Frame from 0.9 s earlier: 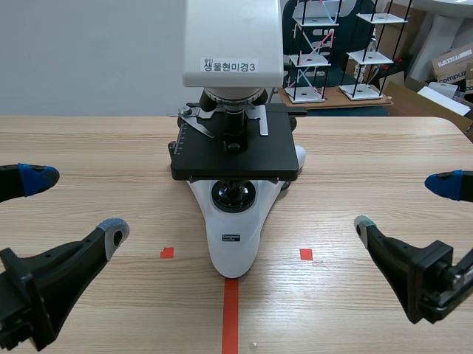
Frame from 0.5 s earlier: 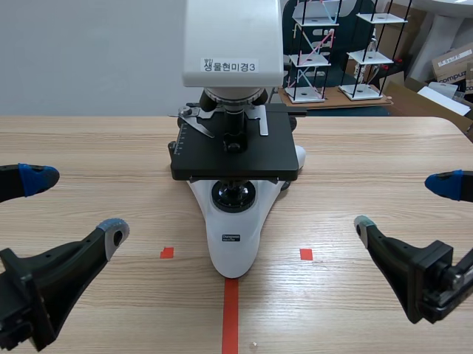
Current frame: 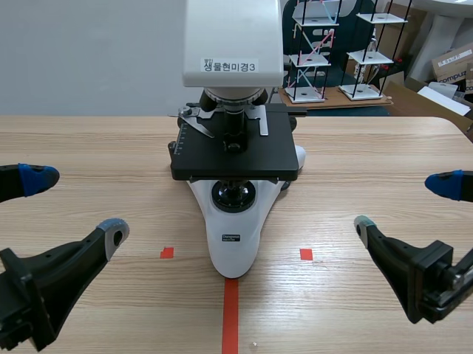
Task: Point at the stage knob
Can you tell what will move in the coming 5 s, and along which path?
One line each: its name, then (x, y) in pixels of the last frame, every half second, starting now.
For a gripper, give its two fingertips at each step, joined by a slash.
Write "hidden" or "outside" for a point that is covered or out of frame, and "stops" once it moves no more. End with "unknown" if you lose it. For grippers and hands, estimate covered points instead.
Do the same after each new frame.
robot's left gripper: (57, 179)/(119, 228) (57, 179)/(119, 228) (56, 176)/(119, 225) (49, 152)/(114, 200) stops
robot's right gripper: (371, 227)/(438, 187) (371, 227)/(438, 187) (371, 227)/(438, 187) (371, 227)/(438, 187) (371, 226)/(437, 187) outside outside (401, 136)/(401, 136) (360, 145)/(360, 145) (321, 143)/(321, 142) (314, 145)/(314, 145)

